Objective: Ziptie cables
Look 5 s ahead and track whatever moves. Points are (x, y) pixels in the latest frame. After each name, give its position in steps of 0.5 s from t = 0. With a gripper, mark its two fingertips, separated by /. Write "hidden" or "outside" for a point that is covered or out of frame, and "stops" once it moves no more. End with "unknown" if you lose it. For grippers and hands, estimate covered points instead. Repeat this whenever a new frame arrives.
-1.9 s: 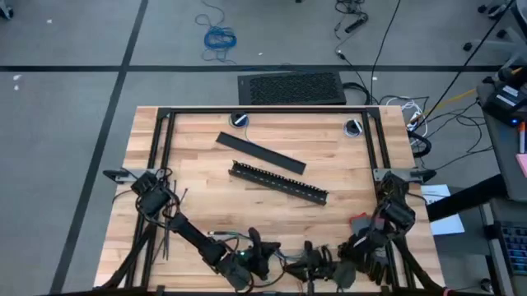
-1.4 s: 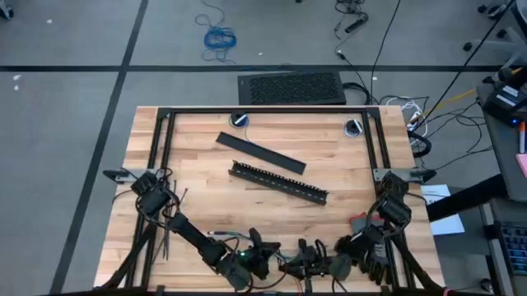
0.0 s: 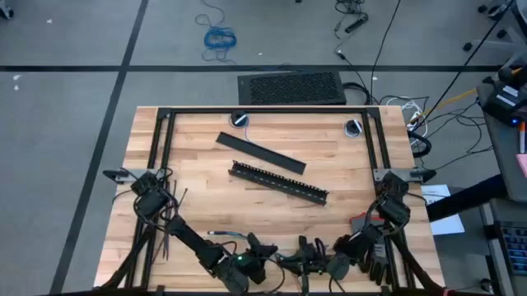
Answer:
black zip tie: (276, 257) (276, 255) (276, 255) (276, 255) (275, 254) (275, 254) (274, 253) (273, 250) (271, 247) (271, 245) (272, 242)
right gripper: (277, 261)/(277, 264) (278, 264)/(278, 267) (278, 264)/(278, 267) (277, 263)/(277, 266) (276, 262)/(276, 264) (276, 261)/(276, 263) (275, 259)/(275, 261) (275, 256)/(275, 259) (275, 254)/(275, 257) (275, 250)/(275, 252) (276, 245)/(276, 248)

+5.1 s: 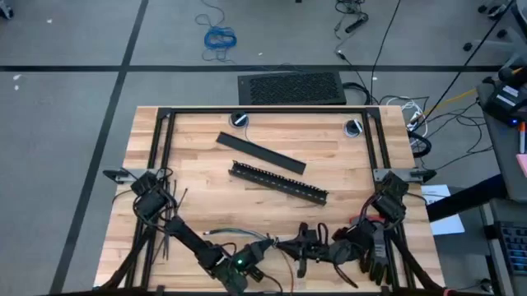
left gripper: (273, 239)/(274, 242) (276, 234)/(277, 236) (274, 235)/(275, 238) (278, 236)/(278, 238) (278, 236)/(279, 238) (278, 235)/(279, 238) (279, 236)/(280, 238) (280, 240)/(281, 242) (281, 239)/(282, 242) (281, 234)/(282, 236) (281, 231)/(281, 233)

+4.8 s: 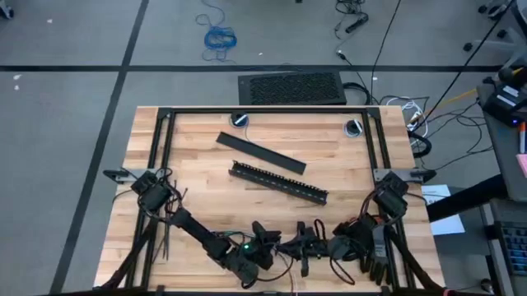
black zip tie: (278, 242) (280, 238) (280, 237) (281, 236) (281, 235) (282, 234) (282, 234) (282, 235) (282, 233) (282, 223) (282, 223)
left gripper: (281, 231)/(282, 234) (280, 230)/(281, 233) (279, 228)/(279, 230) (279, 225)/(280, 228) (279, 226)/(280, 228) (280, 227)/(281, 230) (281, 228)/(282, 231) (278, 228)/(279, 231) (277, 232)/(279, 236) (273, 232)/(276, 240) (267, 217)/(272, 226)

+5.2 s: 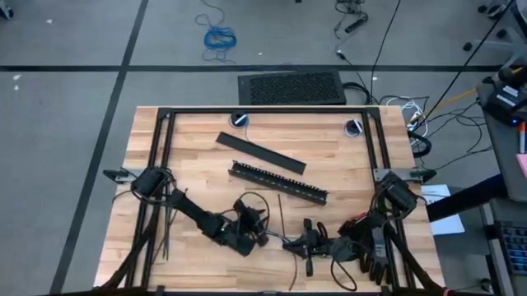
black zip tie: (282, 224) (282, 224) (283, 226) (284, 227) (285, 228) (285, 230) (285, 237) (285, 242) (284, 246) stops
left gripper: (265, 210)/(269, 218) (278, 206)/(282, 213) (279, 203)/(283, 210) (280, 202)/(284, 209) (282, 205)/(285, 210) (283, 210)/(285, 213) (284, 217)/(285, 219) (283, 221)/(285, 223) (282, 222)/(284, 225) (281, 224)/(283, 228) (276, 225)/(279, 230)
right gripper: (282, 245)/(282, 247) (283, 250)/(283, 252) (283, 250)/(283, 253) (283, 251)/(283, 253) (283, 251)/(283, 254) (281, 252)/(281, 255) (283, 250)/(283, 255) (286, 243)/(286, 249) (288, 234)/(289, 239) (290, 225)/(290, 229) (288, 215)/(288, 222)

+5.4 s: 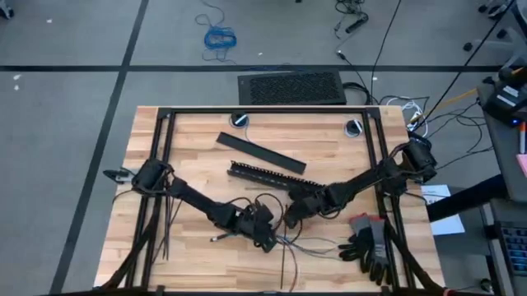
left gripper: (273, 225)/(276, 233) (265, 227)/(268, 235) (261, 226)/(264, 234) (255, 224)/(259, 232) (247, 221)/(250, 228) (252, 223)/(255, 231) (259, 222)/(263, 230) (253, 222)/(256, 229) (253, 222)/(256, 229) (253, 221)/(256, 229) (249, 212)/(254, 220)
right gripper: (287, 207)/(287, 215) (280, 212)/(281, 219) (280, 216)/(281, 221) (280, 218)/(282, 222) (280, 220)/(282, 223) (279, 220)/(281, 223) (277, 220)/(279, 222) (277, 218)/(279, 221) (280, 219)/(281, 222) (282, 220)/(284, 223) (279, 215)/(281, 218)

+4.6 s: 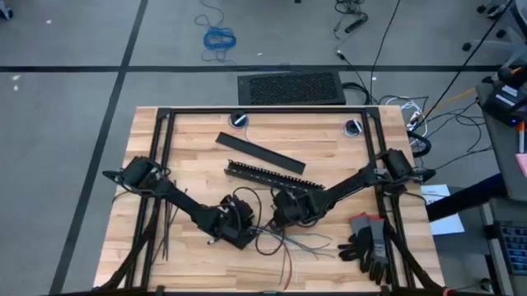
black zip tie: (284, 246) (283, 243) (278, 241) (279, 238) (284, 234) (290, 234) (292, 242) (292, 244) (294, 242) (294, 238) (286, 233)
left gripper: (253, 221)/(256, 229) (248, 209)/(253, 216) (250, 218)/(253, 226) (257, 226)/(261, 234) (260, 228)/(264, 235) (259, 226)/(262, 235) (261, 231)/(264, 239) (264, 228)/(268, 236) (268, 224)/(272, 232) (269, 220)/(272, 227) (266, 215)/(268, 223)
right gripper: (282, 220)/(284, 223) (278, 214)/(280, 216) (268, 221)/(269, 224) (263, 227)/(264, 230) (263, 230)/(264, 233) (271, 228)/(273, 232) (284, 224)/(288, 227) (288, 220)/(292, 223) (289, 219)/(293, 222) (287, 215)/(289, 218) (275, 209)/(276, 211)

